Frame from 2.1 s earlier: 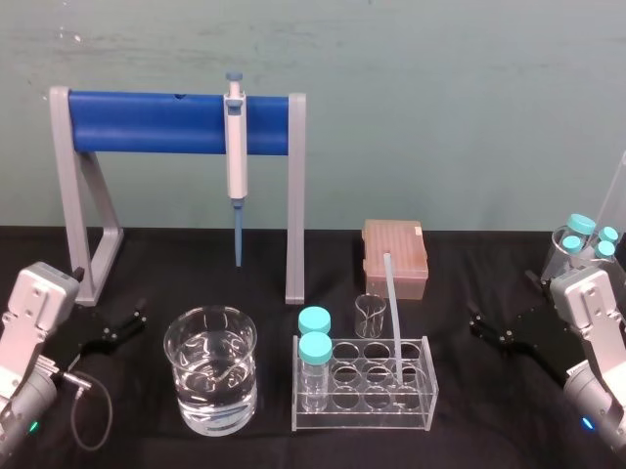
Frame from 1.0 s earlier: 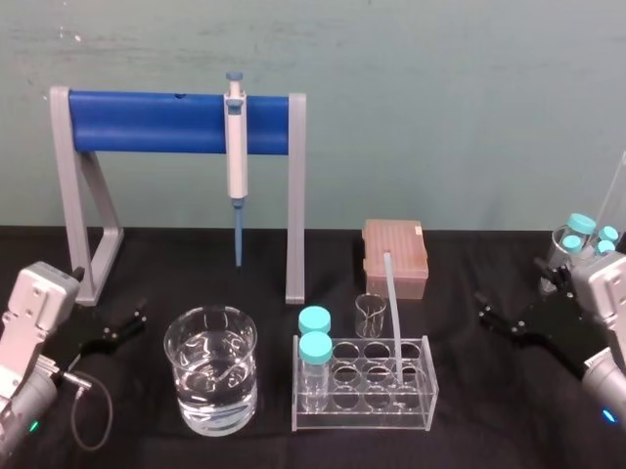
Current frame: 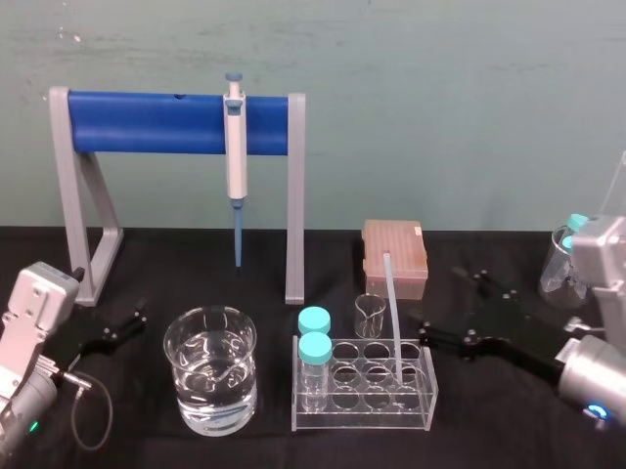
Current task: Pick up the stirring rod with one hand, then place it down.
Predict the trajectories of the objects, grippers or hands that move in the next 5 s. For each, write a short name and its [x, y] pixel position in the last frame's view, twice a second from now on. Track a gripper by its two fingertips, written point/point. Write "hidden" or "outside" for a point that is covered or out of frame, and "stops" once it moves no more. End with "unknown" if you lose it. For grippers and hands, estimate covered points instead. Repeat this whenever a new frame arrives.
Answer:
white stirring rod: [394, 320] [394, 320] [394, 320] [394, 320] [395, 320] [400, 315] [425, 284] [459, 234] [469, 214] stops
robot's right gripper: [405, 312]/[447, 274] [372, 311]/[413, 274] [354, 304]/[394, 270] [362, 296]/[385, 277] [369, 293]/[374, 289] [375, 290]/[379, 287] [407, 249]/[411, 246] [443, 197]/[448, 194] [452, 181]/[457, 177] stops

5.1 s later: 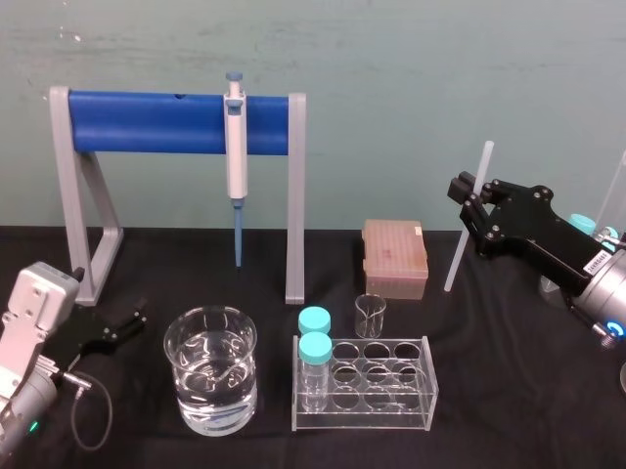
white stirring rod: [468, 217] [468, 217] [468, 217] [468, 217] [469, 216] [455, 232] [434, 260] [425, 284] [417, 296] [412, 312] [409, 317]
robot's right gripper: [452, 182]/[456, 179] [451, 182]/[456, 179] [452, 182]/[456, 179] [452, 182]/[456, 179] [452, 182]/[456, 179] [441, 188]/[445, 185] [415, 227]/[419, 224] [406, 250]/[410, 247] [399, 263]/[403, 260] [394, 281]/[398, 278] [389, 287]/[394, 283]

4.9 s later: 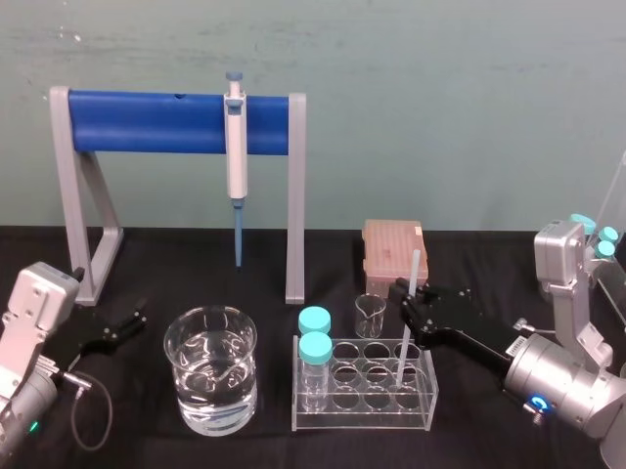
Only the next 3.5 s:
white stirring rod: [408, 319] [413, 313] [418, 311] [420, 316] [424, 322] stops
robot's right gripper: [390, 287]/[394, 284] [380, 291]/[399, 277] [372, 297]/[409, 271] [374, 300]/[415, 272] [411, 297]/[454, 275] [457, 285]/[507, 266] [486, 285]/[542, 274] [469, 299]/[524, 289]

